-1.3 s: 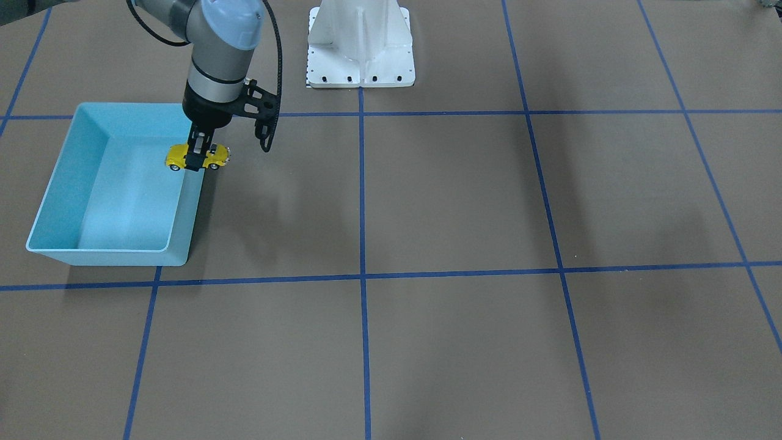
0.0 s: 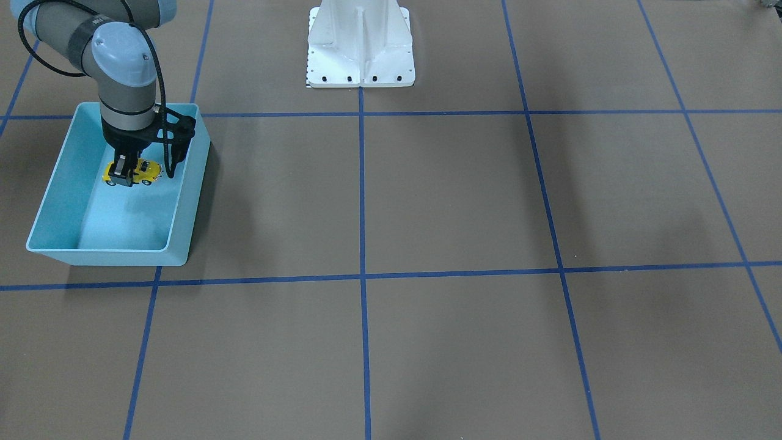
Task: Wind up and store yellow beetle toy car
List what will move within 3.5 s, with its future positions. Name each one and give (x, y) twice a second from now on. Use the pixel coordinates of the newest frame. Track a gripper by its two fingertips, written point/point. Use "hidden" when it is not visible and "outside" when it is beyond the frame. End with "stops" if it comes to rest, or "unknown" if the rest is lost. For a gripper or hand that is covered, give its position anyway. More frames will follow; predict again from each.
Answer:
yellow beetle toy car: (132, 174) (146, 177) (155, 178) stops
robot's right gripper: (144, 169)/(137, 187) (153, 157)/(143, 189) (110, 166)/(84, 204) outside outside outside outside outside

